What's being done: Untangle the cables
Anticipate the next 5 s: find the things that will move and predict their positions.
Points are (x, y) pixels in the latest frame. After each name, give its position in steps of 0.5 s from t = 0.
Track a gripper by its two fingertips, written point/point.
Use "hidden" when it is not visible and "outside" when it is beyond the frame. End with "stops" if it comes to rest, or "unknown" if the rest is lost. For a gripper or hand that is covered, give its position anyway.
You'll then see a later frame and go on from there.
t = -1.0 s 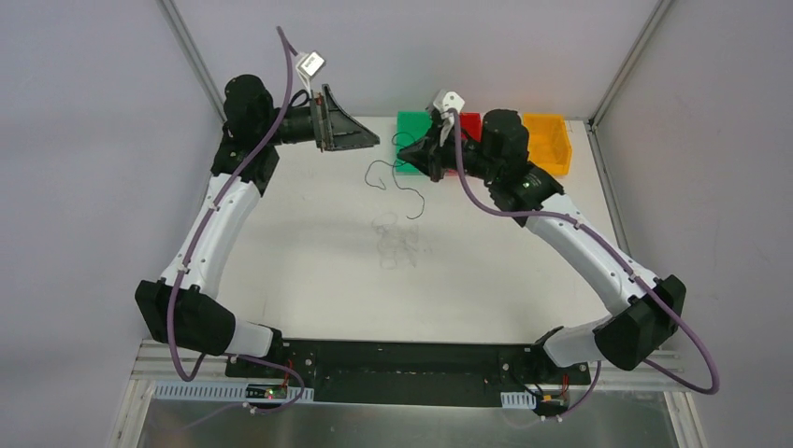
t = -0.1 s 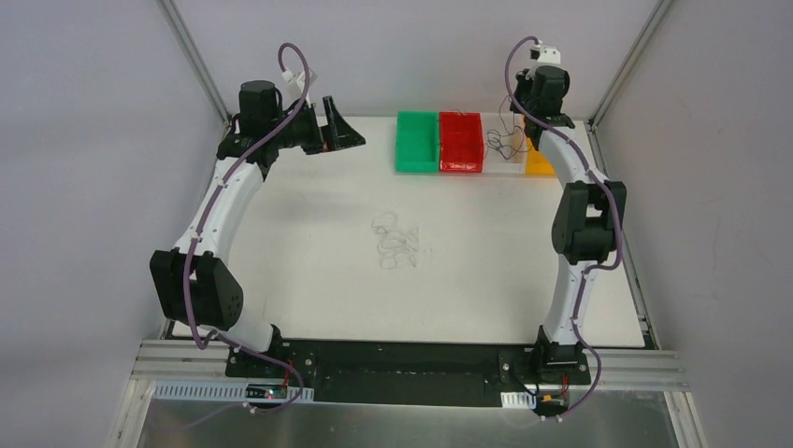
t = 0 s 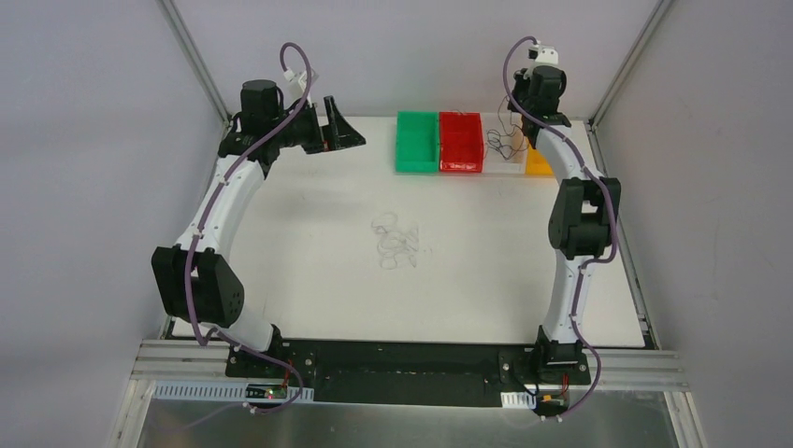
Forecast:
white cable: (393, 233) (393, 233) (393, 233) (393, 233) (393, 233) (393, 233) (390, 230) (377, 191) (371, 120) (403, 121) (409, 132)
white cable: (398, 250) (398, 250) (398, 250) (398, 250) (398, 250) (398, 250) (408, 255) (424, 258) (435, 256) stops
robot's left gripper: (342, 142)/(365, 139) (337, 145)/(360, 142) (337, 146)/(360, 143) (332, 168)/(357, 165) (356, 224)/(370, 218) (383, 240)/(390, 236) (393, 234)/(394, 234) (369, 168)/(369, 168) (358, 111)/(358, 111) (401, 107)/(401, 107) (409, 115)/(410, 115)
robot's right gripper: (513, 93)/(513, 93) (502, 114)/(502, 114) (498, 148)/(504, 149) (494, 115)/(521, 118) (434, 195)/(453, 195) (403, 232)/(418, 232) (413, 240)/(415, 240) (445, 244)/(445, 244) (451, 235)/(456, 234) (476, 198)/(498, 200) (494, 194)/(517, 199)

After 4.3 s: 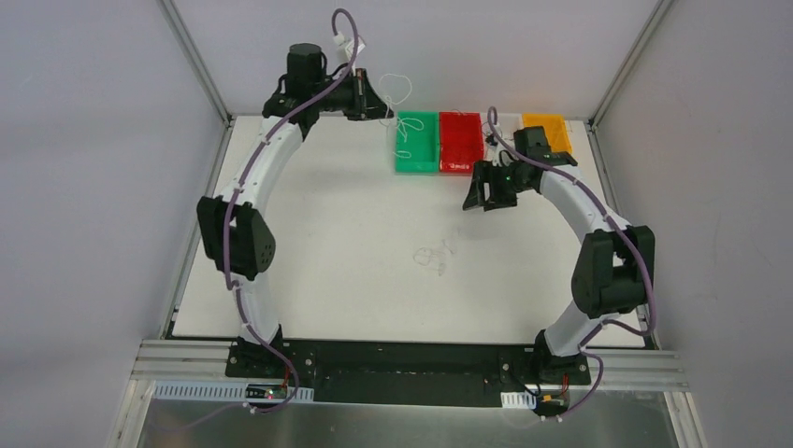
white cable: (401, 118) (407, 128) (413, 139) (416, 146) stops
white cable: (435, 256) (435, 256) (435, 256) (435, 256) (436, 257) (434, 250) (414, 140) (418, 143) stops
robot's left gripper: (392, 111)/(393, 111) (409, 110)/(410, 110) (402, 121)/(414, 120) (326, 120)/(347, 115) (314, 160)/(336, 157) (315, 161)/(337, 158) (313, 158)/(336, 154) (308, 154)/(332, 149) (307, 148)/(331, 142) (304, 137)/(329, 129) (299, 172)/(326, 163)
robot's right gripper: (464, 207)/(483, 208) (493, 193)/(516, 198) (490, 193)/(512, 198) (438, 231)/(459, 222) (431, 262)/(446, 247) (434, 235)/(434, 235) (416, 129)/(416, 129) (424, 133)/(428, 131) (410, 134)/(438, 125) (491, 110)/(527, 111) (541, 183)/(574, 198)

